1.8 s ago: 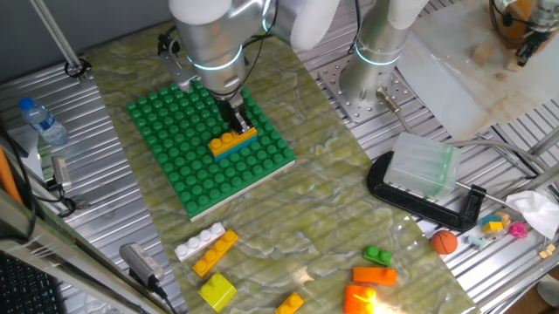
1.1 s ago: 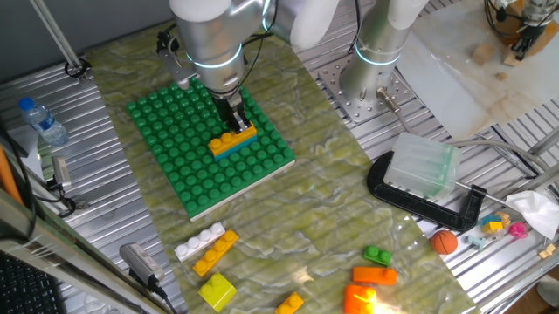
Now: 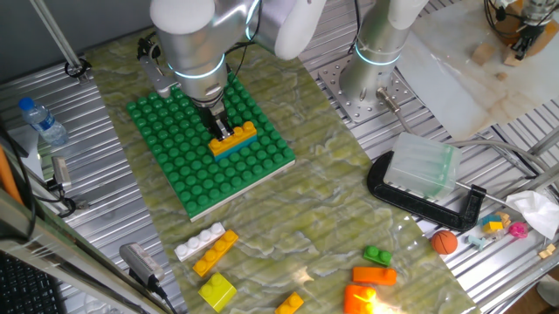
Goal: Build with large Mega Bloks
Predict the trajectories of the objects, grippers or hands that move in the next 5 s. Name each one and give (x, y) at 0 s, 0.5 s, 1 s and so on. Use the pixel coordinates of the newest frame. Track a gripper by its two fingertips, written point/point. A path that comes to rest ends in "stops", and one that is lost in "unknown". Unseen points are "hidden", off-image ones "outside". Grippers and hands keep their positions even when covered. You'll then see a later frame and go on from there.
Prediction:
wooden cube: (512, 57) (513, 57) (514, 57) (514, 57) (514, 57) (512, 55) (500, 50) (486, 43) (477, 38) stops
gripper: (219, 136)/(219, 136) (217, 138)/(217, 138) (216, 139)/(216, 139) (219, 137)/(219, 137) (224, 141)/(224, 141) (238, 143)/(238, 143) (242, 150)/(242, 150) stops

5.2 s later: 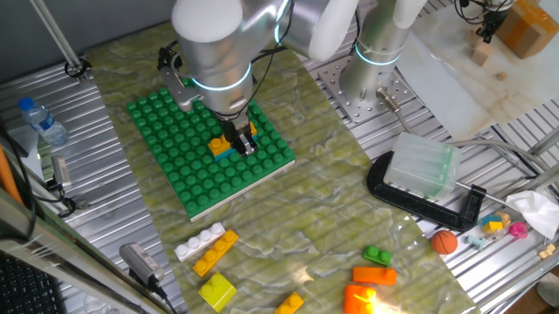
gripper: (242, 151)/(242, 151) (236, 161)/(236, 161) (234, 169)/(234, 169) (232, 176)/(232, 176) (227, 189)/(227, 189) (220, 197)/(218, 193) (218, 211)/(215, 204) (215, 218)/(211, 211) (210, 227)/(207, 220) (205, 234)/(202, 227) (206, 238)/(201, 227)

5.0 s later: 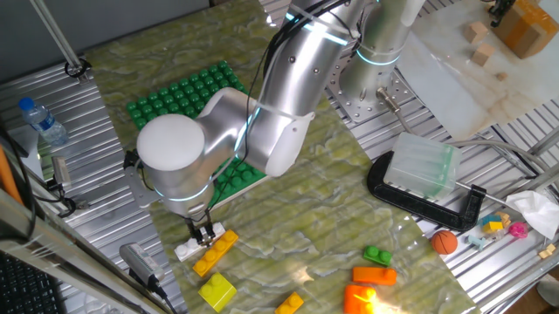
white four-stud block: (200, 242) (200, 242) (200, 242) (200, 242) (200, 242) (200, 241) (199, 240) (198, 239) (196, 216) (202, 190) (214, 160)
gripper: (205, 239)/(199, 226) (202, 241)/(196, 228) (203, 245)/(197, 231) (201, 246)/(195, 233) (203, 247)/(196, 234) (203, 247)/(196, 234) (202, 245)/(198, 235) (201, 242)/(196, 233) (198, 222)/(193, 212) (205, 193)/(200, 184) (217, 163)/(212, 155)

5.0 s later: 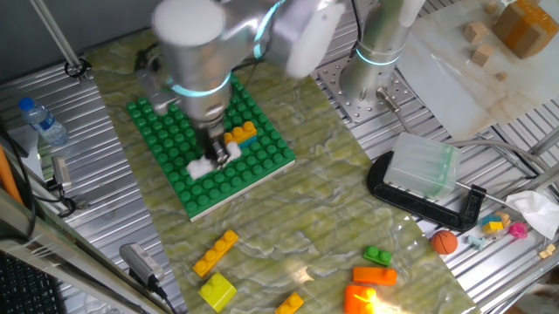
white four-stud block: (214, 160) (223, 147) (224, 146) (224, 146) (226, 138) (227, 128) (227, 126) (228, 125) (230, 123) (229, 126) (229, 128)
gripper: (217, 163)/(212, 155) (225, 152)/(220, 143) (227, 150)/(221, 142) (227, 150)/(222, 141) (227, 143)/(222, 135) (230, 132)/(224, 124) (231, 128)/(225, 120) stops

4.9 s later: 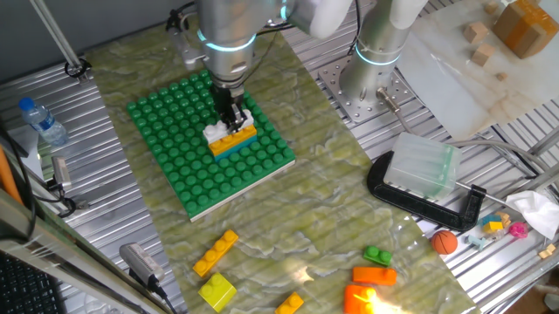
white four-stud block: (229, 127) (230, 128) (229, 130) (229, 133) (230, 133) (229, 134) (228, 138) stops
gripper: (231, 130)/(226, 122) (231, 133)/(225, 125) (232, 133)/(227, 125) (230, 136)/(225, 128) (231, 137)/(226, 129) (231, 139)/(226, 131) (229, 143)/(225, 134) stops

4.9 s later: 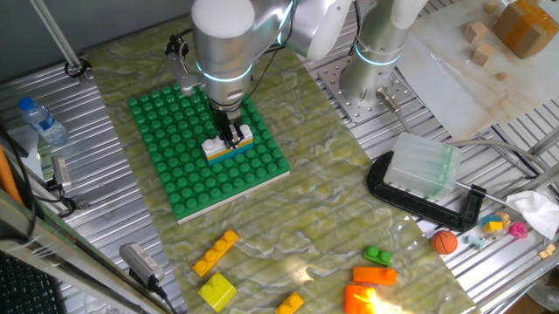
gripper: (229, 146)/(224, 137) (229, 147)/(223, 138) (232, 148)/(222, 131) (235, 145)/(217, 117) (237, 132)/(223, 108) (233, 130)/(226, 118) (230, 124)/(230, 124) (229, 125)/(229, 125) (234, 125)/(234, 125) (244, 122)/(244, 122) (236, 129)/(236, 129)

